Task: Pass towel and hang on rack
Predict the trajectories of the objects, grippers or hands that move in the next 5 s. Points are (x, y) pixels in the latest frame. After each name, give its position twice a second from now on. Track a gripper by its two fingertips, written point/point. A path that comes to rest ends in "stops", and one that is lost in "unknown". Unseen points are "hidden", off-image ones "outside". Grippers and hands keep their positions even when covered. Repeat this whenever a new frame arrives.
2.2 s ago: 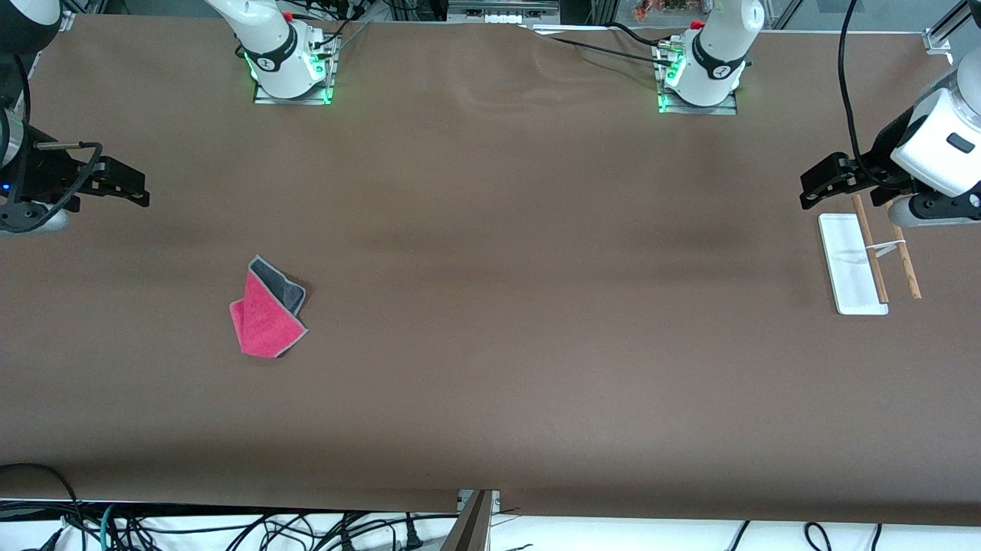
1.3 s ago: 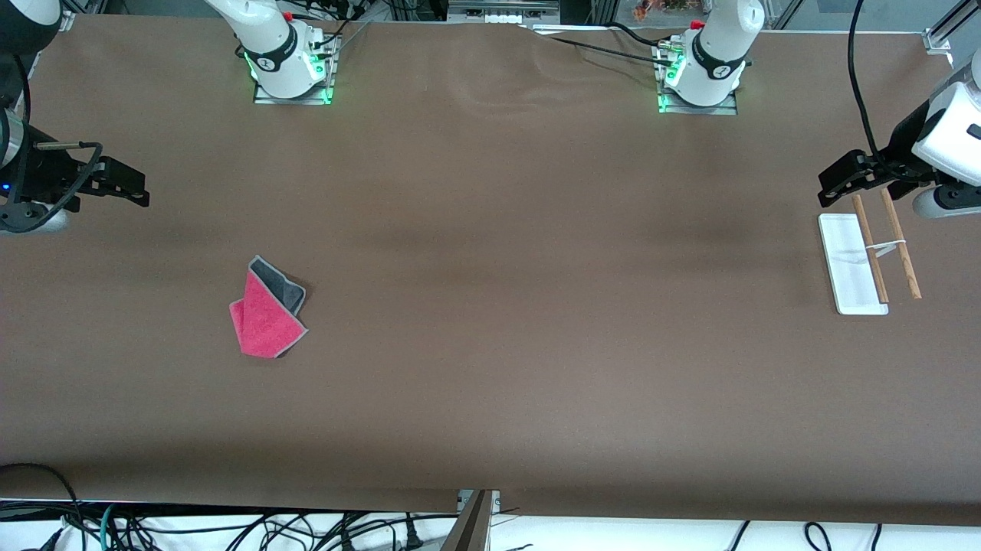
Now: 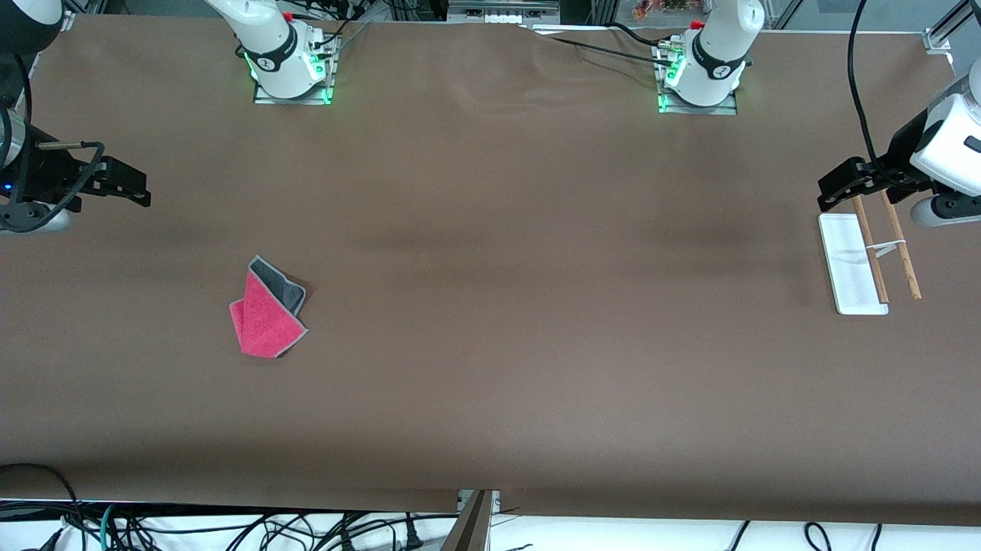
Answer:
robot's right gripper: (82, 205)/(145, 201) (92, 210)/(154, 204) (100, 218)/(162, 211) (139, 237)/(196, 229) (220, 272)/(269, 261) (249, 279)/(293, 267) (266, 275)/(307, 264) (272, 284)/(311, 271) (270, 286)/(307, 270) (276, 284)/(301, 274) (287, 280)/(292, 278)

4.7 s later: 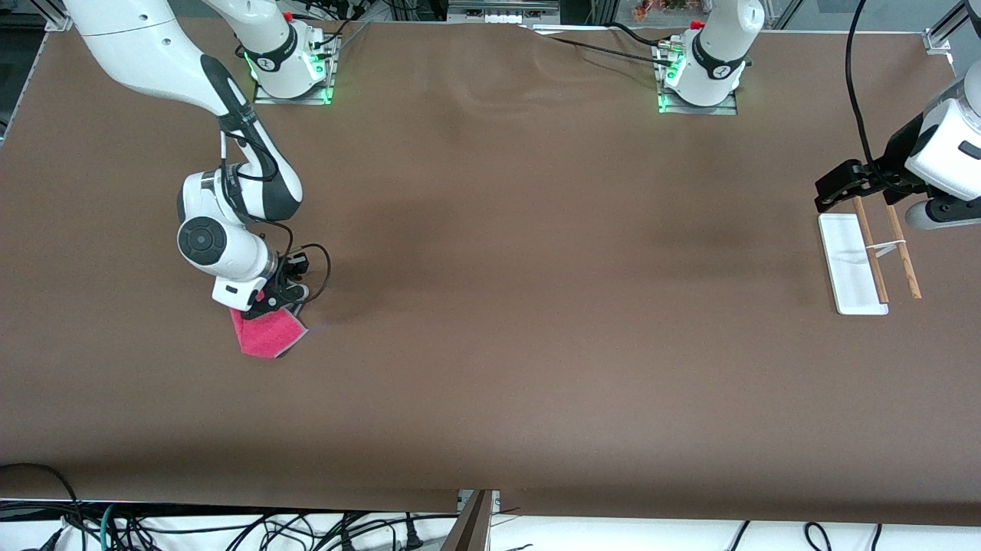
pink and grey towel: (268, 311) (275, 314) (282, 317) (289, 320) (316, 321) (369, 311) (434, 281) (478, 259) (505, 249) (512, 247) (519, 245)
robot's left gripper: (820, 205)/(883, 198) (813, 203)/(876, 196) (811, 201)/(874, 195) (804, 198)/(867, 193) (804, 197)/(867, 191) (806, 197)/(869, 191) (810, 198)/(873, 192) (809, 202)/(873, 196) (756, 224)/(815, 225) (679, 229)/(729, 238) (627, 213)/(664, 244)
robot's right gripper: (282, 282)/(296, 276) (289, 279)/(290, 279) (283, 291)/(284, 291) (266, 300)/(267, 299) (287, 298)/(287, 298) (355, 281)/(355, 281) (433, 244)/(434, 244) (479, 225)/(480, 225) (503, 217)/(504, 217) (521, 208)/(521, 208) (523, 211)/(524, 211)

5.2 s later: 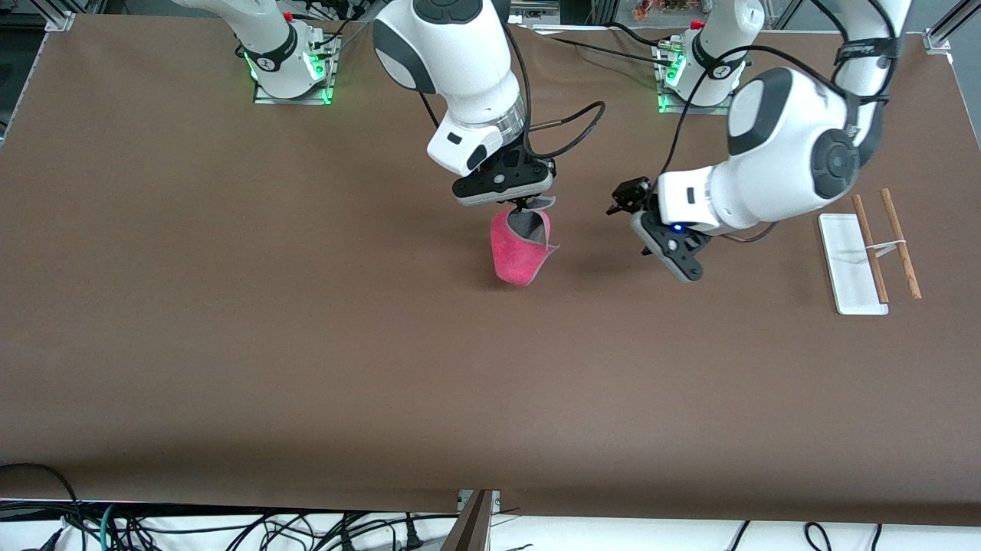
pink and grey towel: (521, 245) (524, 245) (524, 245) (524, 245) (524, 245) (531, 245) (568, 243) (635, 240) (705, 240) (775, 239) (831, 239)
robot's left gripper: (610, 211)/(643, 248) (567, 201)/(593, 243) (546, 195)/(571, 238) (536, 193)/(558, 229) (543, 210)/(545, 214) (550, 213)/(550, 214) (584, 209)/(585, 210) (613, 206)/(614, 206) (673, 214)/(674, 214) (779, 215)/(779, 215) (866, 209)/(866, 210)
robot's right gripper: (524, 212)/(524, 211) (526, 211)/(527, 211) (527, 211)/(527, 211) (527, 211)/(527, 211) (527, 211)/(528, 211) (527, 212)/(527, 212) (529, 211)/(530, 211) (510, 218)/(541, 211) (486, 225)/(539, 215) (387, 279)/(443, 273) (255, 305)/(312, 300)

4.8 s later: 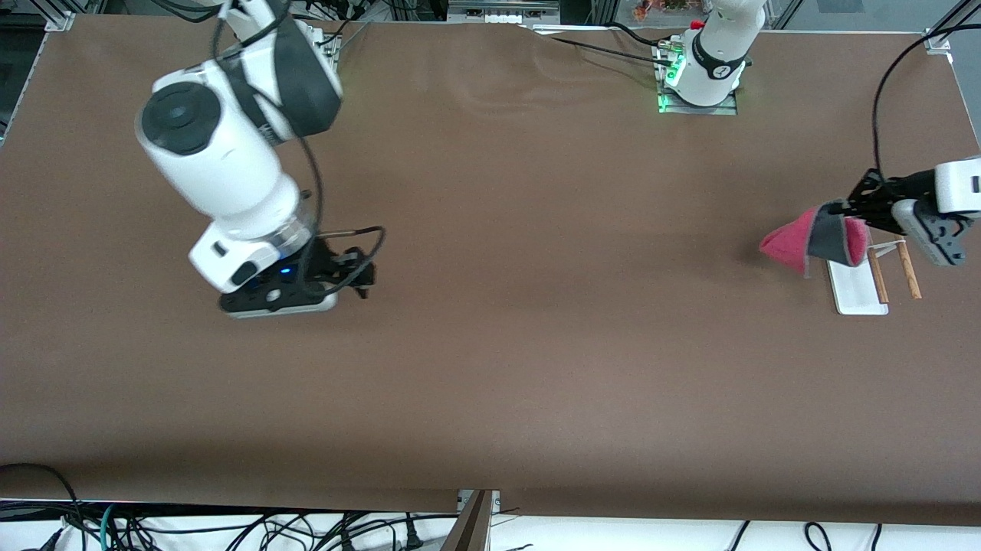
pink and grey towel: (817, 239) (853, 239) (889, 239) (891, 237) (875, 239) stops
robot's left gripper: (834, 211)/(834, 212) (901, 209)/(901, 210) (942, 214)/(943, 215) (947, 213)/(947, 214) (946, 203)/(955, 220) outside (978, 210)/outside (888, 224)/(932, 243) (797, 204)/(850, 218) (792, 194)/(851, 198) (800, 197)/(859, 195)
robot's right gripper: (305, 299)/(363, 294) (175, 307)/(233, 306) (110, 260)/(172, 261) (59, 217)/(125, 223) (81, 179)/(145, 184) (90, 181)/(153, 185) stops

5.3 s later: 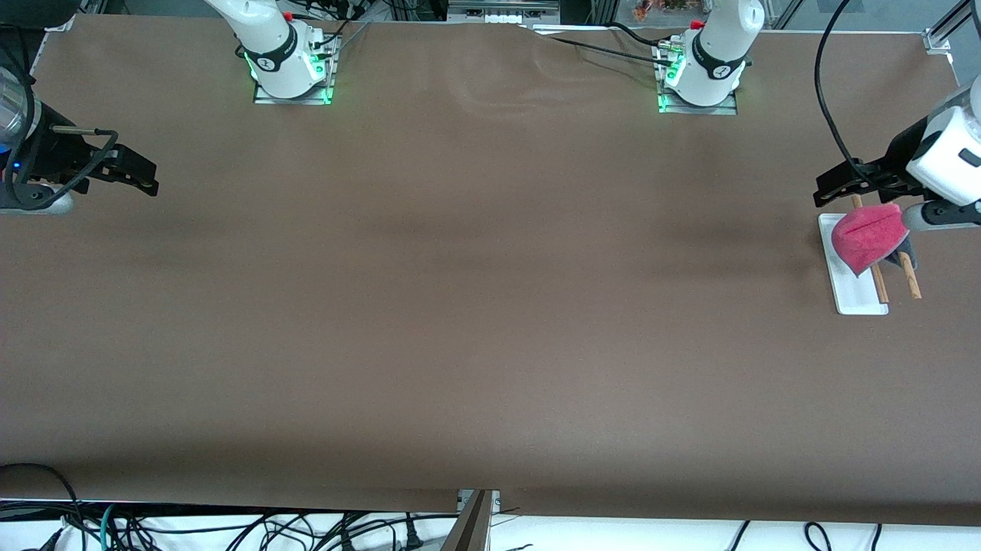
robot's left gripper: (819, 200)/(879, 196) (822, 206)/(882, 203) (807, 212)/(867, 210) stops

